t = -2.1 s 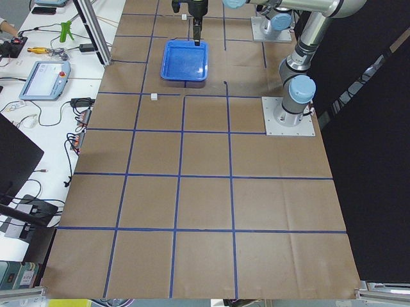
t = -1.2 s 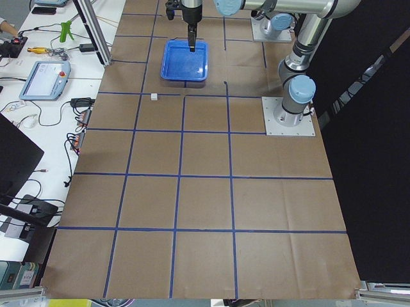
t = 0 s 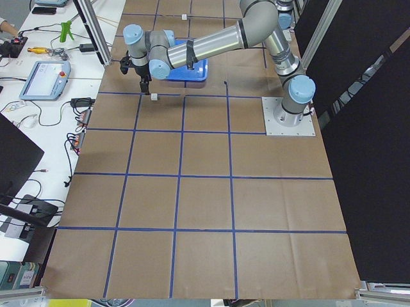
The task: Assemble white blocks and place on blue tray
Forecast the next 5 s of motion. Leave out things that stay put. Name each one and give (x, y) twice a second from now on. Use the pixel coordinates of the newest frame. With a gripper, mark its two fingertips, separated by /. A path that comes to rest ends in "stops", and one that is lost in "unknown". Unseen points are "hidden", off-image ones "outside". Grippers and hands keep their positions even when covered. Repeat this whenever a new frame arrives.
white block: (154, 97) (154, 97) (156, 90) (159, 80) (163, 70) (171, 63) (184, 59) (187, 61) (188, 62) stops
robot's left gripper: (148, 94)/(150, 81) (153, 99)/(154, 87) (154, 101)/(156, 91) (154, 98)/(155, 93) (157, 81)/(157, 77) (174, 64)/(176, 60) (185, 60)/(189, 58) (183, 62)/(189, 62) (185, 65)/(191, 65) (184, 63)/(193, 62) (178, 54)/(192, 52)
robot's right gripper: outside outside outside outside outside outside outside outside outside outside (195, 2)/(183, 3)

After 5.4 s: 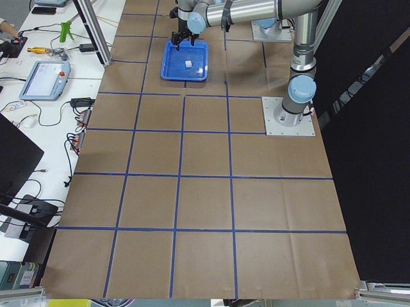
white block: hidden hidden (184, 17) hidden hidden hidden (177, 22) (181, 36) (184, 50) (186, 56) (188, 59)
robot's left gripper: (178, 51)/(192, 47) (185, 47)/(194, 38) (191, 46)/(198, 35) (197, 44)/(202, 33) (198, 46)/(202, 34) (200, 47)/(203, 35) (203, 47)/(206, 34) stops
robot's right gripper: (195, 9)/(183, 10) (194, 15)/(182, 15) (193, 16)/(181, 16) (190, 17)/(183, 16) (184, 10)/(179, 9) (180, 10)/(175, 9) (180, 24)/(175, 24) (184, 41)/(178, 41) (188, 53)/(183, 52) (190, 57)/(185, 57) (192, 59)/(186, 59)

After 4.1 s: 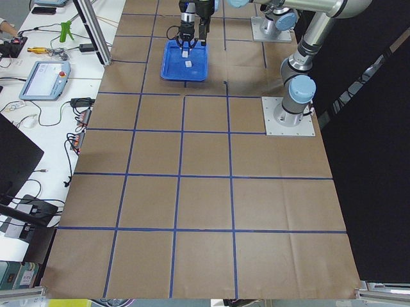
robot's right gripper: (189, 55)/(183, 54) (191, 58)/(185, 57) (192, 60)/(187, 59) (192, 60)/(187, 59) (192, 60)/(187, 60) (192, 61)/(187, 60) (192, 61)/(187, 60) (193, 61)/(187, 60) (193, 60)/(185, 59) (192, 53)/(179, 51) (191, 34)/(179, 29)

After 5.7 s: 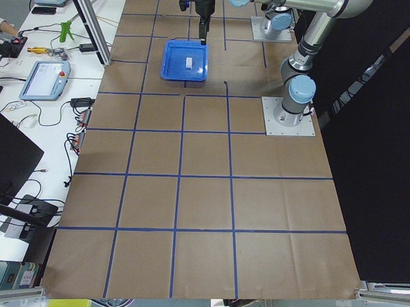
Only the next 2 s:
robot's right gripper: (188, 6)/outside outside outside outside outside

